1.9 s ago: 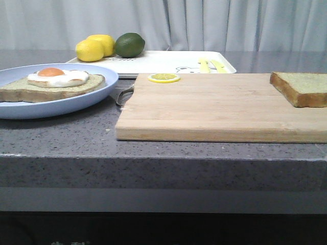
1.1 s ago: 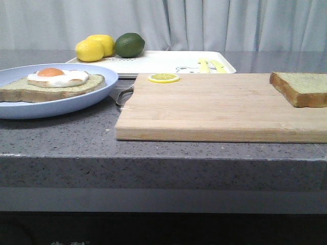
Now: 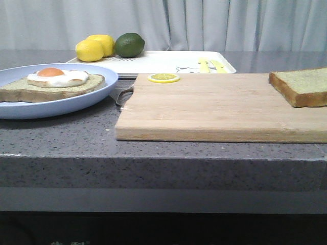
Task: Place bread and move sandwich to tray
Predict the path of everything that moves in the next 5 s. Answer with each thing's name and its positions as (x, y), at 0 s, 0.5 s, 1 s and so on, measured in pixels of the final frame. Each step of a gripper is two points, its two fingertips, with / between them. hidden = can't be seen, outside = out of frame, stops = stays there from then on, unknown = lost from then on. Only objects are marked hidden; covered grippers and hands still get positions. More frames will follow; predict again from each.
plain bread slice: (303, 87) (293, 53) (251, 18) (131, 7) (49, 13) (27, 15) (36, 46) (40, 58) (42, 60) (45, 63) (48, 65)
robot's right gripper: outside outside outside outside outside outside (80, 26)/(83, 32) (78, 33)/(81, 39) (76, 32)/(81, 42) (82, 28)/(96, 52) (107, 46)/(124, 67)

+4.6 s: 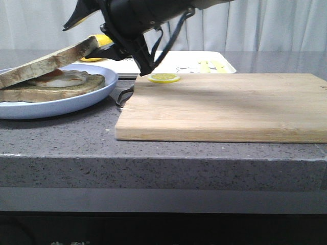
plain bread slice: (45, 63) (48, 65) (51, 67) stops
robot's right gripper: (82, 28)/(97, 52) (117, 41)/(135, 61) outside outside outside outside stops

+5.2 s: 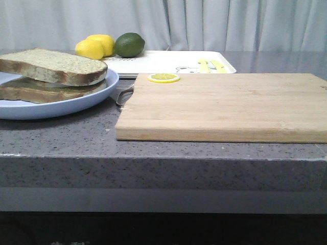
plain bread slice: (53, 67) (61, 19) (101, 6) (120, 21) (125, 30) (126, 37) (129, 42) (131, 45) stops
light blue plate: (53, 91) (59, 45) (93, 23) (115, 39) (120, 49) (120, 54) (122, 58) (123, 60) stops
bread slice with fried egg: (53, 87) (61, 41) (100, 21) (120, 39) (125, 48) (125, 53) (128, 55) stops
robot's left gripper: outside (6, 48)/(7, 47) (52, 30)/(53, 29) (86, 51)/(87, 50) (87, 59)/(88, 58) (86, 62)/(89, 59) (84, 62)/(94, 51) (58, 33)/(71, 23) outside outside outside

